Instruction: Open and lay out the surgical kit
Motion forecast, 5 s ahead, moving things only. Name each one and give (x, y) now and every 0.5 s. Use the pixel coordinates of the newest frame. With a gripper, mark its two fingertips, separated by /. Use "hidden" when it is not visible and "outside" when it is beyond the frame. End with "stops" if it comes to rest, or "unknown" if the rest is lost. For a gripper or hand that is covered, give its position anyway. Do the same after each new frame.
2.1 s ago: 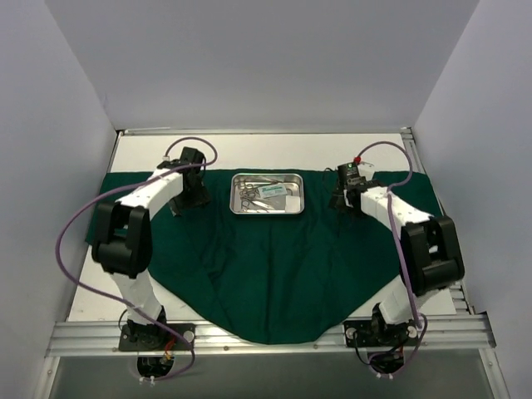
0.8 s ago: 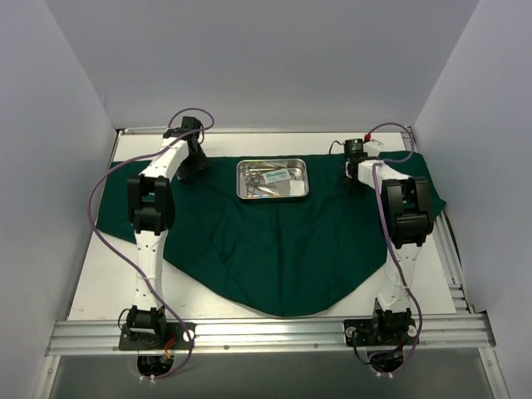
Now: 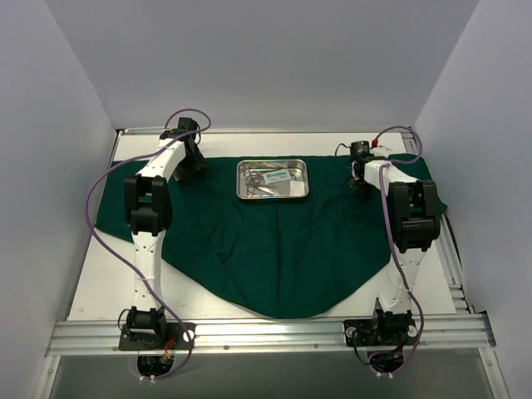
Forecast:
green surgical drape: (271, 224) (268, 224) (281, 233) (281, 233) (281, 233) (281, 233) (280, 233) (278, 234) (276, 237) (274, 239) (272, 241)
left gripper: (178, 180)/(206, 169) (174, 181)/(201, 169) (166, 185)/(195, 172) (155, 183)/(185, 169) (160, 187)/(184, 173) (167, 192)/(184, 178) (139, 197)/(155, 184) (92, 206)/(110, 193) (91, 215)/(110, 200) (112, 214)/(132, 199) (133, 214)/(154, 199)
right gripper: (351, 186)/(366, 194) (422, 204)/(427, 209) (449, 226)/(454, 230) (386, 191)/(403, 208) (356, 195)/(378, 211) (336, 203)/(359, 214) (331, 206)/(355, 215) (330, 208)/(355, 216) (327, 211)/(352, 218) (324, 213)/(350, 220) (321, 215)/(347, 222)

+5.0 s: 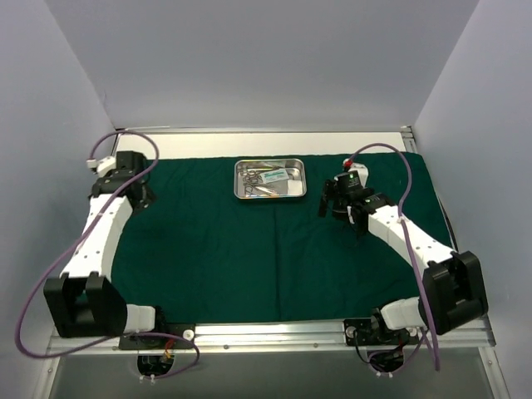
green surgical drape: (272, 241) (272, 241) (272, 236) (272, 220) (272, 217) (271, 218) stops
steel tray with instruments: (270, 179) (270, 179) (270, 176) (270, 165) stops
white folded gauze: (295, 188) (295, 188) (295, 185) (294, 174) stops
white and green suture packet: (274, 175) (274, 175) (274, 173) (274, 163) stops
left gripper: (133, 214)/(155, 199) (149, 214)/(183, 198) (157, 203)/(191, 189) (162, 185)/(192, 176) (159, 184)/(189, 176) (154, 188)/(183, 179) (152, 202)/(183, 192) (154, 223)/(189, 210) (154, 240)/(192, 225) (147, 241)/(184, 225) (142, 235)/(179, 217)
right gripper: (321, 215)/(347, 222) (319, 216)/(343, 225) (318, 205)/(341, 215) (318, 188)/(340, 198) (321, 189)/(342, 198) (324, 194)/(346, 203) (319, 208)/(343, 215) (309, 227)/(335, 233) (305, 240)/(333, 247) (324, 227)/(352, 239) (351, 214)/(377, 231)

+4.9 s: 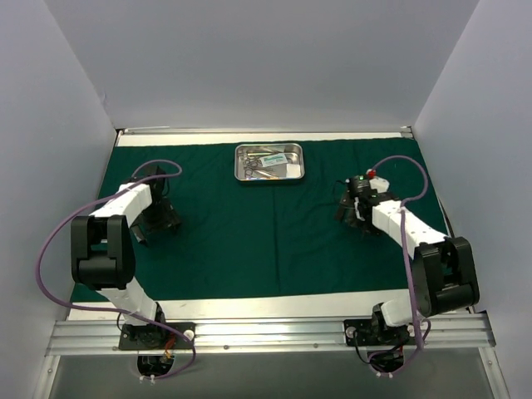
left gripper: (142, 242)/(179, 225) (138, 235)/(173, 216) (132, 238)/(166, 216) (128, 239)/(161, 217) (123, 239)/(155, 218) (118, 238)/(149, 218) (159, 203)/(186, 190) (214, 158)/(236, 153) (227, 164)/(244, 161) (232, 164)/(243, 162) (235, 165)/(241, 164)
right gripper: (339, 218)/(366, 233) (362, 216)/(387, 235) (374, 222)/(396, 242) (378, 225)/(400, 246) (369, 226)/(392, 246) (360, 227)/(384, 247) (339, 225)/(365, 240) (316, 222)/(342, 230) (308, 228)/(336, 234) (304, 229)/(333, 235) (303, 229)/(332, 235)

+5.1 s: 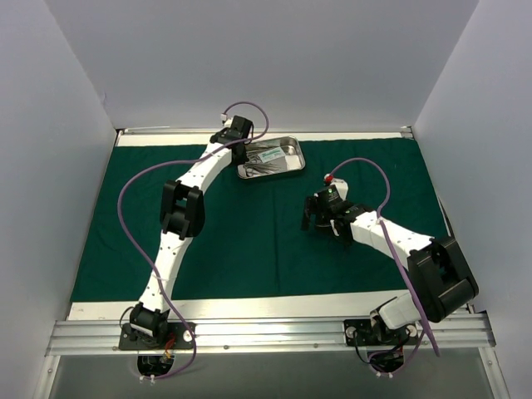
steel tray with instruments: (269, 158) (246, 166) (198, 184) (179, 201) (175, 199) (173, 197) stops
white folded gauze: (293, 162) (268, 164) (215, 172) (194, 184) (189, 180) (187, 178) stops
white and green suture packet: (271, 155) (245, 161) (203, 170) hidden hidden hidden (165, 190) stops
left gripper: (235, 165)/(241, 165) (214, 178)/(218, 176) (175, 207)/(180, 204) (164, 233)/(169, 228) (163, 232)/(167, 227) (160, 230)/(164, 221) (156, 227)/(160, 214) (157, 213)/(165, 201) (159, 194)/(173, 185) (161, 176)/(180, 171) (164, 177)/(180, 173)
right gripper: (303, 229)/(332, 235) (304, 231)/(333, 236) (306, 234)/(335, 239) (308, 237)/(338, 241) (309, 239)/(339, 243) (309, 239)/(339, 243) (309, 239)/(339, 243) (308, 239)/(338, 243) stops

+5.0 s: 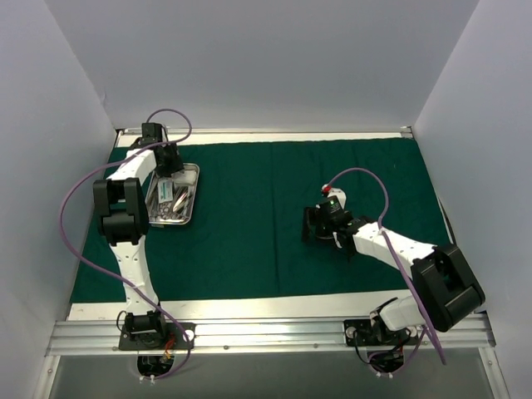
white folded gauze: (185, 176) (185, 176) (185, 177) (183, 178) (181, 159) (210, 161) (234, 171) (234, 176) stops
left gripper: (164, 177)/(180, 173) (165, 178)/(180, 174) (170, 177)/(178, 174) (171, 177)/(176, 175) (170, 159)/(175, 156) (199, 161)/(204, 158) (223, 171)/(227, 167) (222, 177)/(230, 172) (216, 182)/(232, 170) (206, 165)/(227, 153) (163, 180)/(184, 169)

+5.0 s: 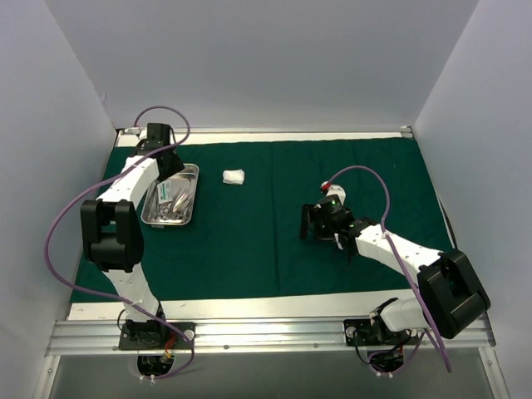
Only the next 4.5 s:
white and green suture packet: (165, 191) (165, 191) (164, 189) (164, 186) (163, 182) (208, 174) (254, 165) (267, 167) (269, 172) (271, 176)
left gripper: (163, 180)/(184, 169) (160, 194)/(179, 185) (161, 191)/(176, 184) (161, 186)/(172, 182) (162, 181)/(168, 180) (205, 175)/(210, 173) (249, 170)/(254, 166) (261, 172)/(266, 168) (264, 177)/(269, 172) (266, 181)/(271, 176)

